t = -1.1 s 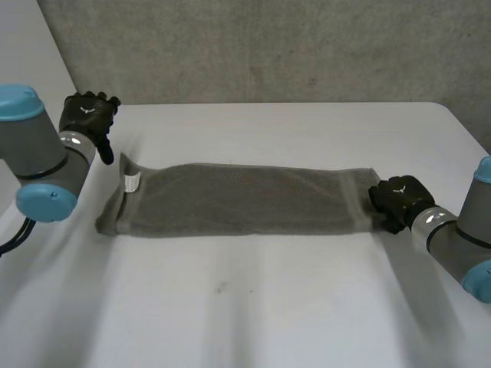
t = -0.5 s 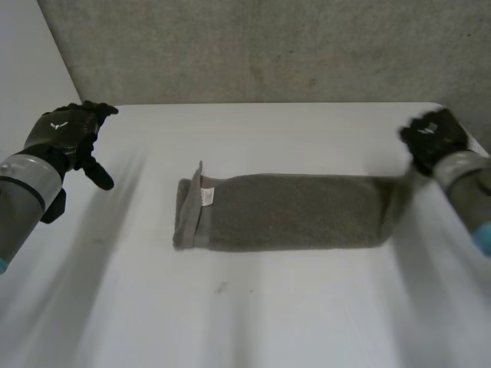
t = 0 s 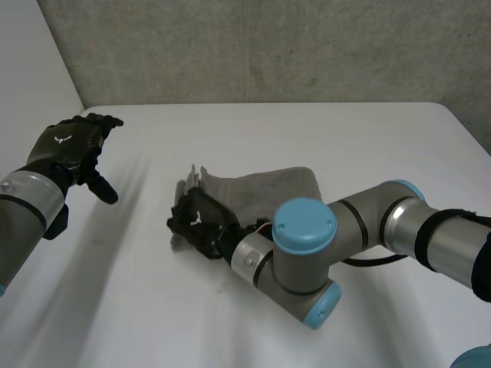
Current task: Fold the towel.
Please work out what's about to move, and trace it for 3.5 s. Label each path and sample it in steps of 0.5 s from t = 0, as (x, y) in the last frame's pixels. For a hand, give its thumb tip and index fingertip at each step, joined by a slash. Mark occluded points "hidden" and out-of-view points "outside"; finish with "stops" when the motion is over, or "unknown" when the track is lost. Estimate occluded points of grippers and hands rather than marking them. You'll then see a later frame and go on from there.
gray towel: (247, 210) (247, 210) (247, 210) (242, 212) (235, 216) (238, 218) stops
left hand: (114, 200)/(121, 123) (119, 195)/(127, 117) (184, 216)/(198, 147) (183, 219)/(197, 149) (139, 209)/(147, 132) (187, 190)/(189, 115) (212, 238)/(210, 179) (184, 194)/(182, 119)
right hand: (188, 239)/(170, 225) (176, 246)/(157, 225) (274, 247)/(256, 214) (272, 253)/(254, 225) (203, 264)/(186, 252) (268, 224)/(246, 169) (272, 240)/(249, 186) (316, 179)/(296, 113)

